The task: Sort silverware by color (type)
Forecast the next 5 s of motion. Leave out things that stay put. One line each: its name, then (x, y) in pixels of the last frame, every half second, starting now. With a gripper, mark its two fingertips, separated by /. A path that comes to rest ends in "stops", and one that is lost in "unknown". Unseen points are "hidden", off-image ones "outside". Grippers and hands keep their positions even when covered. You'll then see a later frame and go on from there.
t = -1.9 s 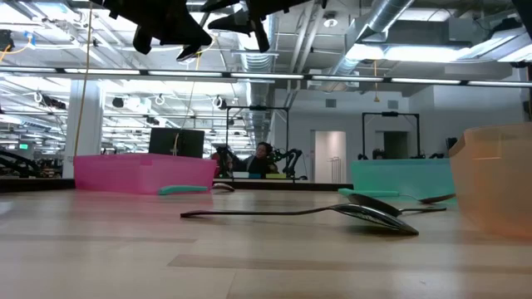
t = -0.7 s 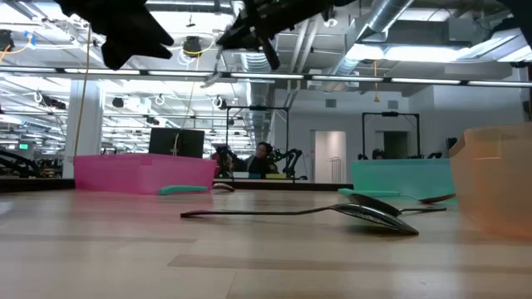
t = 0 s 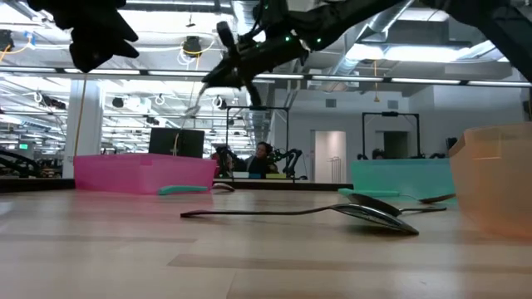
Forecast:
grey-handled spoon: (195, 103) (186, 125) (177, 147) (172, 158) (168, 167) (167, 170) (164, 172) (161, 176) (158, 184) stops
robot's left gripper: (138, 55)/(137, 42) (133, 61)/(133, 49) (130, 68)/(130, 57) (132, 69)/(133, 58) (132, 70)/(133, 60) (133, 71)/(135, 62) (132, 74)/(134, 65) (130, 77)/(132, 68) (132, 77)/(134, 69) (132, 76)/(134, 69) (121, 87)/(120, 79)
robot's right gripper: (204, 79)/(205, 81) (167, 96)/(169, 98) (177, 124)/(179, 126) (174, 136)/(176, 137) (171, 144)/(173, 146) (175, 148)/(180, 152) (175, 149)/(180, 153) (175, 150)/(180, 153) (174, 151)/(183, 156) (183, 145)/(191, 150) (237, 59)/(242, 65)

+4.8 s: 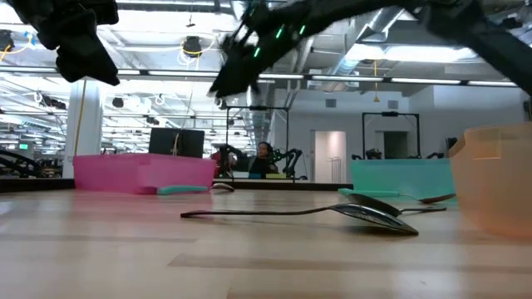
green-handled spoon: (196, 189) (196, 189) (196, 189) (196, 189) (196, 189) (204, 190) (214, 191) (219, 143) (223, 82) (226, 22) hidden
robot's left gripper: (118, 83)/(117, 74) (164, 97)/(167, 92) (204, 144)/(209, 142) (218, 167)/(224, 172) (202, 175)/(208, 180) (185, 183)/(191, 189) (197, 193)/(202, 197) (203, 196)/(206, 197) (239, 145)/(242, 144) (237, 27)/(238, 22) outside
robot's right gripper: (208, 94)/(214, 99) (288, 38)/(292, 43) (323, 29)/(327, 36) (322, 26)/(326, 34) (323, 26)/(326, 34) (323, 26)/(326, 34) (323, 27)/(326, 34) (322, 26)/(325, 33) outside/(329, 2) outside outside

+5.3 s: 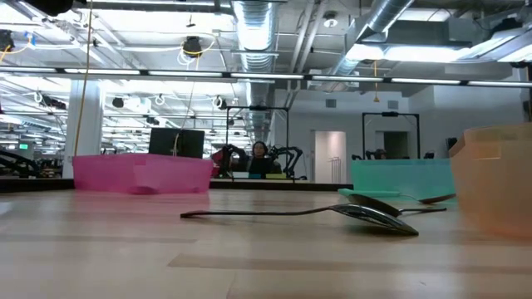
green-handled spoon: hidden hidden hidden hidden hidden hidden hidden hidden (357, 35) (391, 86) (417, 158)
robot's left gripper: outside outside outside outside outside outside outside outside (192, 27)/outside (191, 31)/(195, 4) (191, 32)/(195, 5)
robot's right gripper: outside outside outside outside outside outside outside outside/(297, 2) (349, 31)/(352, 33) (392, 88)/(396, 90) (410, 151)/(417, 153)

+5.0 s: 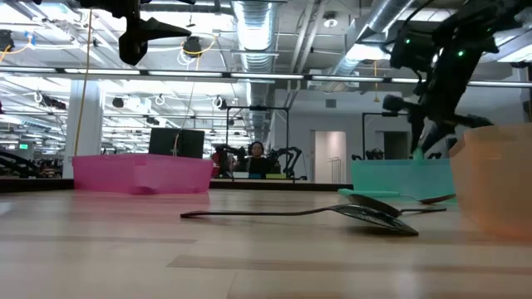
green-handled spoon: (417, 158) (418, 176) (418, 184) hidden hidden hidden hidden hidden hidden hidden hidden
robot's left gripper: (191, 32)/(195, 5) (188, 39)/(193, 13) (188, 39)/(193, 13) (188, 40)/(192, 14) (186, 44)/(191, 19) (183, 28)/outside (187, 60)/(175, 35) (222, 76)/(204, 52) (258, 84)/(243, 58) (243, 101)/(231, 75) (233, 108)/(221, 79)
robot's right gripper: (410, 151)/(417, 153) (415, 177)/(423, 178) (416, 185)/(424, 186) (414, 191)/(425, 192) (405, 182)/(424, 186) (372, 118)/(384, 127) (368, 83)/(375, 94) (363, 96)/(370, 107) (382, 114)/(375, 123) (377, 157)/(356, 159) (416, 209)/(385, 207)

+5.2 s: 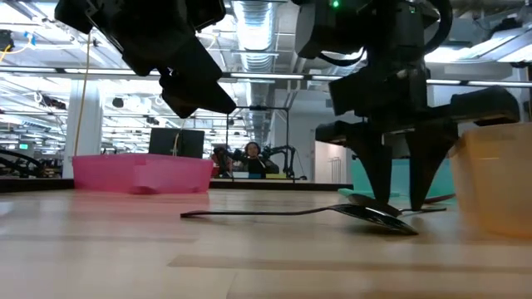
all-metal spoon: (395, 207) (393, 207) (386, 202) (359, 179) (325, 174) (308, 197) (308, 197) (308, 197) (308, 197) (309, 197) (307, 178)
robot's left gripper: (232, 109)/(220, 81) (233, 111)/(223, 84) (233, 111)/(223, 84) (229, 110)/(220, 82) (211, 101)/(199, 74) (191, 94)/(176, 70) (179, 100)/(162, 76) (169, 107)/(150, 84) (164, 110)/(144, 87) stops
robot's right gripper: (415, 212)/(385, 210) (406, 214)/(396, 213) (401, 211)/(401, 211) (366, 180)/(366, 180) (324, 137)/(323, 137) (303, 142)/(300, 143) (312, 187)/(303, 186) (309, 205)/(303, 204) (310, 219)/(304, 215) (310, 218)/(309, 218) (303, 194)/(303, 194)

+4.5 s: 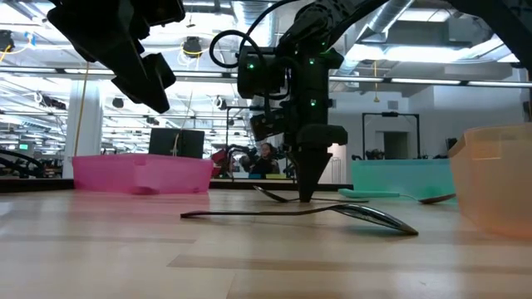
all-metal spoon: (309, 197) (307, 178) (316, 152) (346, 123) (380, 101) (409, 81) (461, 91) (489, 89) (503, 93) (514, 99) (525, 106)
robot's left gripper: (164, 109)/(145, 86) (163, 109)/(143, 85) (164, 107)/(143, 84) (168, 99)/(148, 77) (175, 98)/(157, 79) (176, 99)/(156, 82) (190, 96)/(175, 79) (194, 95)/(179, 79) (194, 95)/(179, 79) (195, 95)/(180, 79) (204, 87)/(190, 71)
robot's right gripper: (310, 218)/(309, 218) (303, 194)/(303, 194) (305, 152)/(305, 152) (337, 127)/(338, 127) (371, 101)/(371, 101) (400, 85)/(400, 85) (454, 96)/(455, 96) (485, 94)/(485, 95) (518, 79)/(518, 79) outside outside

